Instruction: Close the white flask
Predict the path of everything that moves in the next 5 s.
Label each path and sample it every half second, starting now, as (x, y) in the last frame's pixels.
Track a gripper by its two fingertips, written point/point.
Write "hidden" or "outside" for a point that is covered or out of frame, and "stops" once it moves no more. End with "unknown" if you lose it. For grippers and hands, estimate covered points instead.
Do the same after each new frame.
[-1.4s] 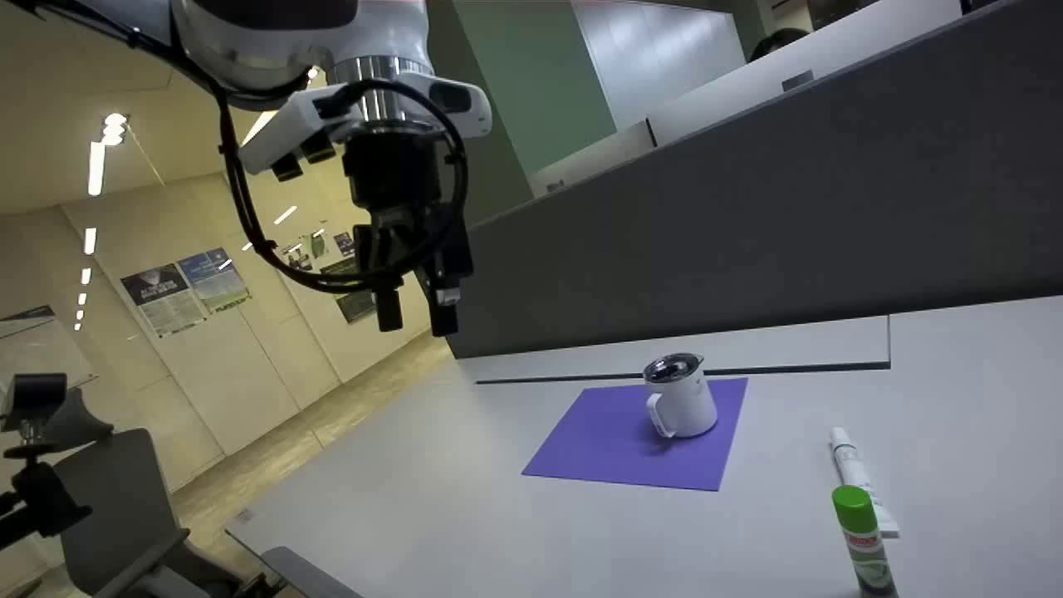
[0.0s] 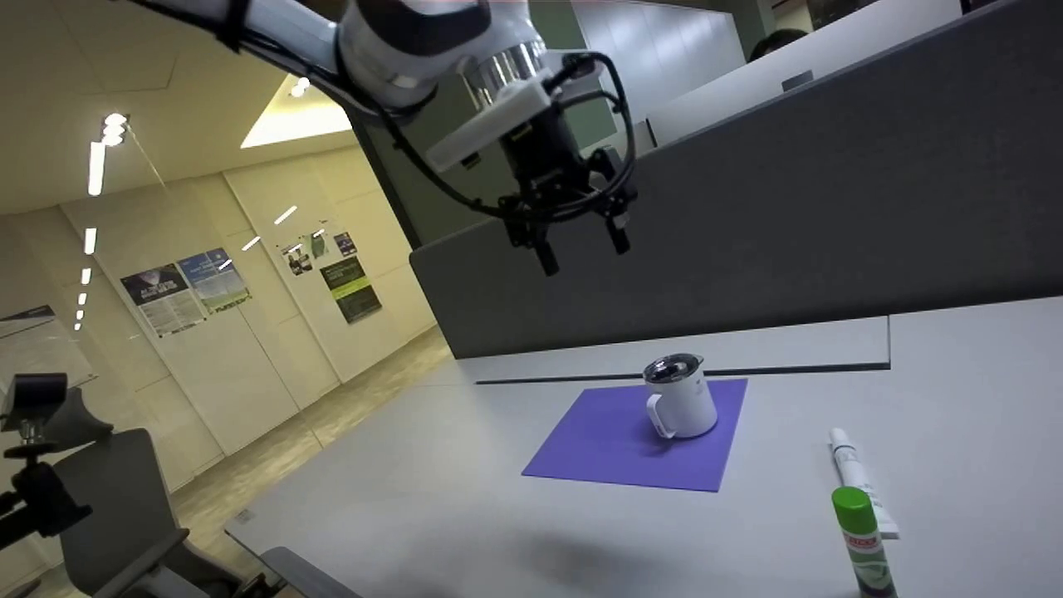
black robot gripper: (551, 274)/(623, 252) (620, 276)/(690, 247) (630, 274)/(698, 246) (647, 283)/(700, 260) (664, 292)/(702, 275) (672, 305)/(697, 294) (680, 317)/(692, 312) (682, 331)/(687, 330) (679, 350)/(684, 348) (675, 364)/(680, 362) (667, 369)/(672, 368)

